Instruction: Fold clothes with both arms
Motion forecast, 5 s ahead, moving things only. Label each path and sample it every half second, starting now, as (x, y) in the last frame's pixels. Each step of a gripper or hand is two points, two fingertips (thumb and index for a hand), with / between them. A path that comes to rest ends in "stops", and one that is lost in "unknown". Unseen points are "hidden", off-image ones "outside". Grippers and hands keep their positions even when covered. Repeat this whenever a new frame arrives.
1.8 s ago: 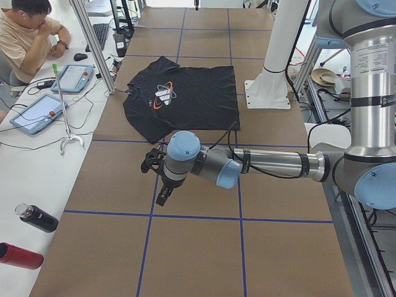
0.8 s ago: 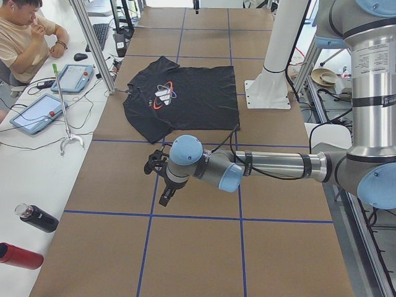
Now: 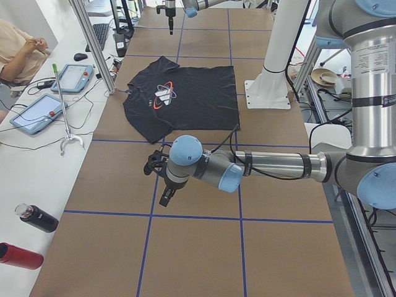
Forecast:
human hand on the left: (39, 42)/(45, 43) (36, 37)/(42, 37) (33, 32)/(39, 31) (30, 28)/(36, 25) (23, 18)/(27, 11) (19, 13)/(24, 5) (19, 14)/(25, 7) (11, 14)/(13, 6) (14, 13)/(16, 5) (19, 12)/(20, 4) (13, 13)/(14, 5)
human hand on the right: (40, 42)/(45, 46) (37, 38)/(42, 40) (35, 33)/(39, 33) (32, 29)/(36, 27) (26, 19)/(29, 14) (23, 14)/(25, 7) (20, 13)/(23, 6) (14, 12)/(16, 7) (18, 13)/(19, 7) (22, 14)/(23, 7) (18, 14)/(18, 7)
robot's left gripper: (165, 201)/(176, 181) (163, 201)/(172, 181) (161, 199)/(171, 179) (161, 198)/(171, 178) (162, 198)/(171, 178) (162, 199)/(171, 179) (162, 199)/(171, 179) (162, 199)/(171, 179) (161, 197)/(171, 177) (149, 169)/(158, 151) (146, 144)/(153, 129)
robot's right gripper: (172, 35)/(172, 30) (164, 46)/(163, 41) (163, 54)/(163, 48) (163, 57)/(163, 52) (164, 59)/(163, 55) (163, 58)/(163, 58) (159, 59)/(159, 59) (161, 70)/(161, 70) (160, 75)/(160, 75) (160, 79)/(161, 75) (170, 71)/(172, 66)

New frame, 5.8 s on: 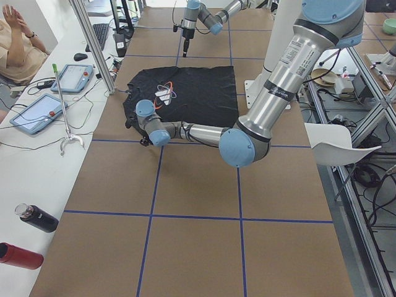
human hand on the left: (4, 15)/(5, 6) (10, 14)/(12, 5) (16, 12)/(18, 3) (18, 13)/(21, 5) (16, 17)/(21, 11) (15, 19)/(21, 15) (16, 18)/(22, 13) (18, 17)/(23, 12) (16, 17)/(22, 11) (14, 18)/(19, 11) (10, 18)/(14, 10)
human hand on the right: (11, 14)/(11, 7) (15, 13)/(15, 5) (20, 12)/(20, 3) (21, 12)/(21, 4) (18, 15)/(17, 9) (16, 17)/(15, 11) (18, 16)/(16, 10) (19, 14)/(18, 9) stops
robot's left gripper: (147, 144)/(152, 135) (149, 145)/(153, 138) (151, 143)/(152, 141) (147, 131)/(147, 131) (145, 110)/(145, 110) (151, 105)/(151, 105) (152, 105)/(154, 101) (161, 103)/(165, 90) (173, 103)/(177, 89) (177, 108)/(179, 93) (178, 109)/(180, 95)
robot's right gripper: (185, 57)/(185, 54) (184, 57)/(185, 53) (184, 57)/(185, 53) (184, 56)/(185, 53) (184, 56)/(185, 52) (184, 56)/(185, 52) (183, 55)/(184, 52) (186, 56)/(190, 52) (211, 64)/(217, 61) (229, 67)/(234, 63) (232, 67)/(236, 64)

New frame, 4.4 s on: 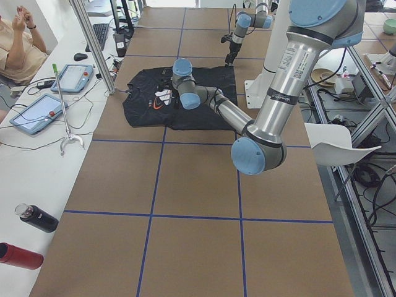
human hand on the left: (15, 17)/(20, 11) (11, 18)/(16, 10) (7, 19)/(11, 9) (7, 19)/(11, 10) (8, 20)/(13, 10) (8, 19)/(12, 10) (7, 20)/(12, 10) (7, 19)/(13, 11) (8, 19)/(15, 11) stops
robot's left gripper: (176, 107)/(179, 93) (177, 109)/(180, 94) (178, 110)/(180, 96) (178, 111)/(180, 97) (178, 111)/(180, 97) (179, 111)/(181, 97) (190, 110)/(191, 96) (212, 115)/(211, 101) (231, 119)/(227, 106) (240, 125)/(236, 113) (242, 127)/(238, 117)
robot's right gripper: (226, 67)/(231, 63) (232, 67)/(236, 63) (232, 68)/(236, 64) (233, 68)/(235, 65) (233, 67)/(233, 67) (231, 65)/(231, 65) (234, 63)/(234, 63) (238, 62)/(238, 62) stops

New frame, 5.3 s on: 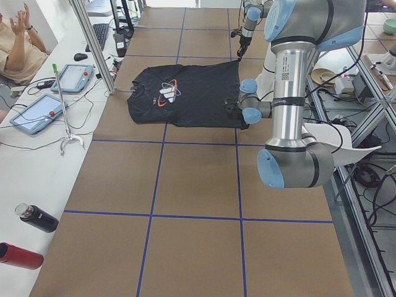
black printed T-shirt: (186, 96) (186, 96) (186, 96) (186, 96) (189, 95) (190, 95) (184, 95) (177, 95) (173, 94) (171, 94) (168, 94)
human hand on the left: (11, 20)/(17, 12) (11, 20)/(17, 12) (10, 20)/(17, 12) (10, 20)/(17, 12) (11, 21)/(17, 13) (11, 21)/(16, 13) (9, 20)/(15, 12) (7, 20)/(13, 11) (6, 20)/(11, 11) (4, 20)/(8, 10) (3, 20)/(6, 10)
human hand on the right: (22, 12)/(25, 4) (21, 13)/(24, 5) (20, 14)/(23, 5) (19, 14)/(21, 6) (19, 14)/(20, 6) (18, 14)/(19, 6) (18, 15)/(20, 6) (18, 15)/(21, 7) (16, 16)/(19, 8) (14, 16)/(17, 8) (12, 17)/(15, 8)
robot's left gripper: (242, 129)/(239, 120) (242, 129)/(240, 122) (243, 129)/(241, 123) (243, 126)/(243, 126) (244, 124)/(244, 124) (248, 116)/(248, 116) (242, 104)/(242, 104) (211, 101)/(211, 101) (185, 107)/(185, 106) (169, 106)/(169, 106) (154, 114)/(154, 114)
robot's right gripper: (239, 61)/(239, 61) (239, 61)/(239, 61) (239, 61)/(239, 61) (239, 61)/(239, 61) (240, 60)/(240, 60) (244, 54)/(244, 54) (236, 48)/(236, 48) (214, 48)/(214, 48) (196, 45)/(196, 45) (179, 46)/(179, 46) (165, 54)/(166, 54)

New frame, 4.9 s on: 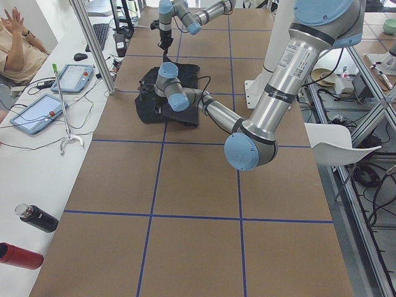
robot's left gripper: (156, 112)/(156, 112) (147, 120)/(147, 120) (145, 122)/(144, 122) (142, 124)/(142, 120) (142, 122)/(142, 118) (144, 123)/(143, 118) (144, 121)/(144, 116) (145, 122)/(145, 117) (145, 124)/(145, 119) stops
robot's right gripper: (167, 53)/(167, 53) (163, 58)/(163, 58) (161, 60)/(161, 60) (155, 59)/(159, 57) (173, 61)/(179, 58) (192, 63)/(197, 61) (197, 68)/(202, 65) (199, 70)/(203, 67) (198, 70)/(201, 67) stops

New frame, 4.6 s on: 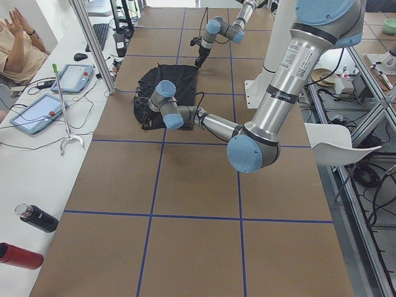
black printed T-shirt: (167, 97) (167, 97) (167, 96) (174, 93) (182, 89) (200, 84) (207, 82) stops
robot's left gripper: (144, 126)/(144, 121) (144, 126)/(144, 121) (145, 125)/(145, 120) (145, 123)/(145, 118) (147, 119)/(147, 114) (150, 114)/(150, 109) (165, 106)/(164, 100) (187, 106)/(185, 98) (202, 114)/(200, 107) (207, 116)/(204, 110) (204, 116)/(202, 110)
robot's right gripper: (197, 70)/(200, 67) (198, 68)/(198, 68) (197, 66)/(197, 66) (201, 61)/(201, 61) (220, 60)/(220, 60) (248, 62)/(248, 62) (251, 62)/(252, 61) (226, 56)/(233, 53) (204, 48)/(214, 47) (196, 49)/(205, 47) (196, 49)/(205, 47)

